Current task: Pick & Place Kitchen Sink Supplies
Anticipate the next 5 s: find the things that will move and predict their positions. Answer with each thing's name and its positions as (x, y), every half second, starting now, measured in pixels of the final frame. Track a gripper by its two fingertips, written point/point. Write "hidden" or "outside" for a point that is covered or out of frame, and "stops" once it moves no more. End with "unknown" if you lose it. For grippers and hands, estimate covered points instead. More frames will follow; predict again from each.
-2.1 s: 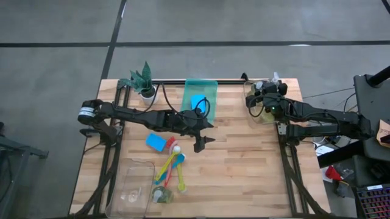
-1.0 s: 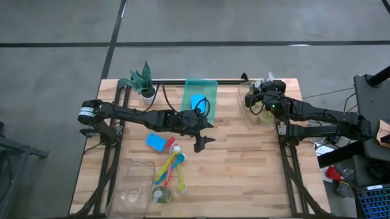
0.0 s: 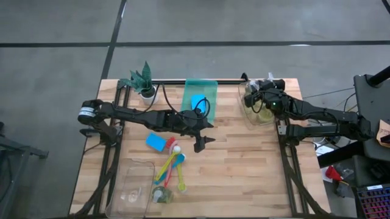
robot's left gripper: (213, 126)/(215, 138) (213, 126)/(215, 138) (213, 130)/(214, 143) (195, 155)/(186, 167) (167, 166)/(157, 180) (159, 178)/(153, 193) (160, 184)/(155, 198) (164, 185)/(158, 199) (165, 185)/(160, 197) (166, 185)/(163, 192) (166, 186)/(164, 192)
robot's right gripper: (251, 84)/(257, 81) (252, 83)/(259, 80) (247, 85)/(253, 81) (234, 107)/(235, 101) (231, 116)/(231, 110) (230, 119)/(230, 113) stops

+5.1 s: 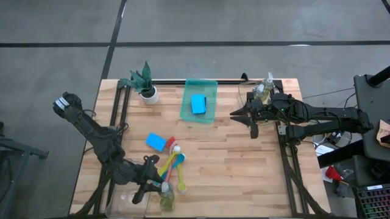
yellow soap pump bottle: (167, 197) (173, 188) (182, 171) (195, 150) (210, 139) (220, 140) stops
robot's left gripper: (166, 186)/(164, 191) (168, 182)/(167, 187) (182, 158)/(181, 163) (197, 134)/(197, 137) (206, 133)/(206, 134) (202, 134)/(203, 136) (202, 130)/(202, 138) (201, 130)/(201, 140) stops
robot's right gripper: (230, 117)/(230, 115) (230, 117)/(230, 114) (230, 118)/(230, 115) (230, 118)/(229, 115) (227, 122)/(227, 120) (225, 132)/(225, 131) (224, 138)/(224, 133) (228, 139)/(227, 128) (236, 139)/(235, 130) (243, 137)/(243, 128) (243, 137)/(242, 130)

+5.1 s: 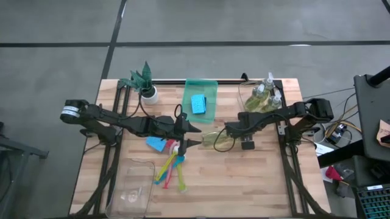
yellow soap pump bottle: (221, 138) (219, 137) (221, 133) (219, 133) (218, 132) (218, 133) (224, 133) (225, 132) (223, 131) (221, 130) (219, 130)
robot's right gripper: (243, 135)/(242, 130) (242, 132)/(242, 129) (245, 124)/(244, 120) (240, 120)/(239, 116) (240, 122)/(238, 119) (230, 119)/(227, 117) (232, 118)/(228, 117) (231, 116)/(227, 116) (230, 123)/(225, 123) (226, 124)/(221, 121) (221, 124)/(219, 117)

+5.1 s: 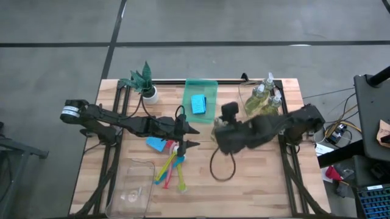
yellow soap pump bottle: (218, 130) (218, 130) (218, 130) (218, 130) (218, 130) (218, 130) (221, 125) (229, 115) (237, 109) (249, 104) (252, 104)
robot's left gripper: (199, 133)/(200, 143) (201, 131)/(201, 142) (187, 126)/(186, 138) (173, 119)/(173, 131) stops
robot's right gripper: (221, 126)/(220, 117) (223, 114)/(224, 106) (222, 120)/(223, 111) (221, 124)/(222, 113) (219, 126)/(220, 117) (219, 124)/(220, 120) (222, 123)/(222, 119) (228, 114)/(229, 110) (238, 102)/(240, 99) (255, 93)/(258, 91) (261, 94)/(265, 92)

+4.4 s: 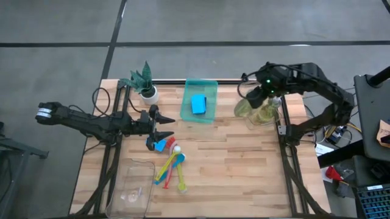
yellow soap pump bottle: (248, 104) (251, 104) (255, 104) (258, 104) (259, 106) (261, 110) stops
robot's left gripper: (174, 119)/(173, 131) (173, 119)/(173, 130) (173, 119)/(173, 130) (173, 119)/(173, 130) (173, 119)/(173, 130) (173, 119)/(173, 131) (173, 119)/(173, 131) (174, 122)/(174, 133) (162, 123)/(164, 133) (162, 127)/(161, 137) (161, 131)/(159, 140)
robot's right gripper: (252, 93)/(255, 91) (260, 94)/(264, 92) (264, 92)/(267, 90) (263, 99)/(267, 97) (263, 103)/(268, 100) (258, 97)/(262, 93) (229, 96)/(231, 92) (219, 106)/(220, 103) (213, 114)/(213, 113) (214, 120)/(214, 118) (214, 123)/(214, 121)

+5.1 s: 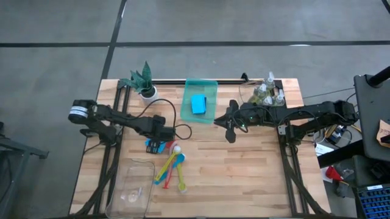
blue sponge: (155, 144) (156, 146) (156, 147) (170, 129) (184, 112) (195, 98) (198, 98) stops
robot's left gripper: (161, 133)/(159, 141) (162, 140)/(161, 144) (160, 142)/(160, 142) (165, 131)/(165, 131) (181, 107)/(181, 107) (190, 94)/(190, 94) (197, 99)/(197, 99) (195, 95)/(196, 95) (198, 99)/(200, 100) (198, 112)/(200, 115) (188, 128)/(189, 131)
robot's right gripper: (214, 123)/(214, 121) (214, 123)/(214, 121) (215, 123)/(215, 121) (226, 121)/(226, 119) (239, 130)/(238, 128) (241, 137)/(241, 135) (245, 137)/(245, 135) stops

